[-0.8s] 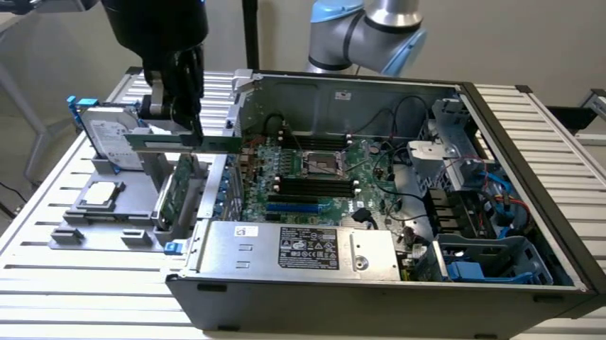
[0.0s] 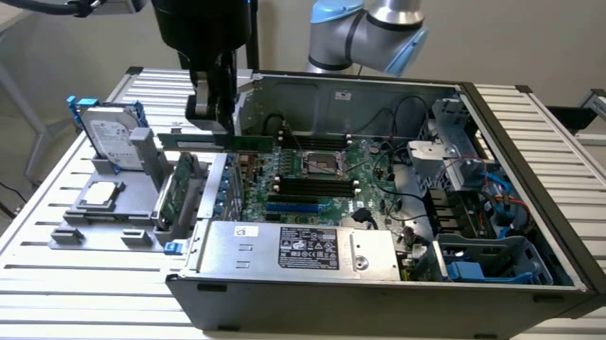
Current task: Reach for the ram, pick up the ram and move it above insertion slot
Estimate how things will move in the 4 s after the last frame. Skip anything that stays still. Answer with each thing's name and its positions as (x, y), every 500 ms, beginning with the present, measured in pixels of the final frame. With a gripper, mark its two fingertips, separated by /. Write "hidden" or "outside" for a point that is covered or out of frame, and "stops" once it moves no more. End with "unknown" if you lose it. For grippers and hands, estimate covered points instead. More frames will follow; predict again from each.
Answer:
green RAM module: (215, 144) (234, 142) (253, 140) (270, 137) (281, 130) (291, 124) (299, 119) (306, 116) (311, 114)
gripper: (241, 141)/(241, 143) (261, 141)/(261, 142) (280, 139)/(280, 141) (293, 135)/(293, 136) (303, 129)/(303, 130) (311, 123)/(311, 125) (318, 117)/(318, 119) (325, 113)/(325, 114) (330, 113)/(330, 114)

